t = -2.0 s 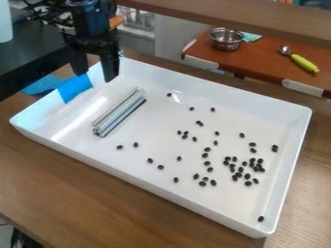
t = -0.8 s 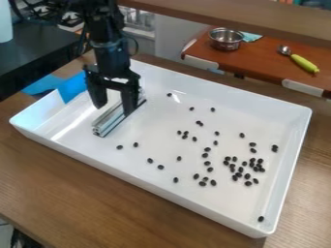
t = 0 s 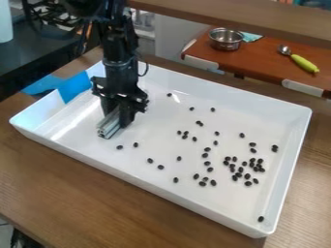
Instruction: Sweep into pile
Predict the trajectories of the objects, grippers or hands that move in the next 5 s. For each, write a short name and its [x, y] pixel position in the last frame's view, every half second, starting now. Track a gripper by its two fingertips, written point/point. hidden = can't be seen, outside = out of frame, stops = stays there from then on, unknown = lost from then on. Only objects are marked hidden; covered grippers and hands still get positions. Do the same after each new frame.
silver metal bar: [122, 114] [113, 121] [104, 128] [108, 129] [128, 139] [159, 156] [192, 174] [219, 183] [222, 187] [189, 159] [155, 130]
black beans: [218, 158] [218, 158] [218, 158] [218, 158] [219, 158] [223, 162] [229, 167] [238, 174] [239, 180] stops
white plastic tray: [172, 139] [172, 139] [172, 139] [172, 139] [172, 139] [172, 140] [171, 141] [171, 141] [168, 144] stops
black robot gripper: [109, 119]/[125, 127] [99, 126]/[115, 134] [89, 133]/[105, 140] [94, 135]/[110, 142] [115, 145]/[131, 152] [146, 162]/[164, 171] [178, 181]/[199, 192] [202, 192]/[225, 205] [207, 196]/[231, 207] [174, 166]/[196, 176] [142, 136]/[160, 144]

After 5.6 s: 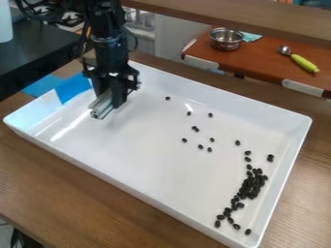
silver metal bar: [115, 96] [126, 100] [137, 105] [148, 116] [159, 123] [179, 132] [202, 142] [215, 146] [194, 130] [172, 114] [150, 98]
black beans: [240, 180] [240, 180] [240, 180] [240, 180] [240, 180] [241, 181] [243, 181] [245, 182] stops
black robot gripper: [102, 101]/[118, 107] [114, 106]/[129, 112] [125, 111]/[140, 118] [137, 122]/[152, 129] [148, 128]/[163, 135] [167, 138]/[183, 145] [189, 149]/[205, 157] [202, 153]/[218, 163] [180, 136]/[196, 144] [158, 119]/[175, 126] [137, 102]/[154, 108]

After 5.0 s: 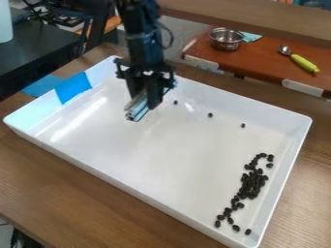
silver metal bar: [150, 98] [140, 103] [141, 109] [158, 118] [181, 126] [210, 136] [222, 145] [219, 152] [217, 160] [213, 164] [199, 150]
black beans: [248, 183] [248, 183] [248, 183] [248, 183] [248, 183] [249, 184] [249, 186] [245, 189] [242, 192] [239, 195] [239, 197]
white plastic tray: [168, 144] [168, 144] [168, 144] [168, 144] [168, 144] [168, 144] [167, 145] [166, 147] [164, 149] stops
black robot gripper: [137, 102]/[154, 108] [128, 107]/[144, 114] [130, 114]/[145, 121] [147, 123]/[161, 130] [169, 132]/[183, 140] [196, 142]/[212, 150] [207, 150]/[223, 160] [204, 155]/[218, 166] [201, 161]/[213, 173] [196, 163]/[206, 175] [183, 150]/[193, 161]

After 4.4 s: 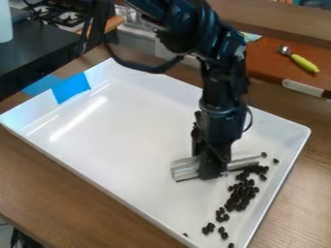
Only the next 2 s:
silver metal bar: [216, 167] [202, 153] [188, 139] [169, 122] [144, 106]
black robot gripper: [199, 165]/[209, 178] [186, 152]/[196, 164] [173, 139]/[183, 150] [154, 124]/[166, 134] [130, 109]/[144, 118]

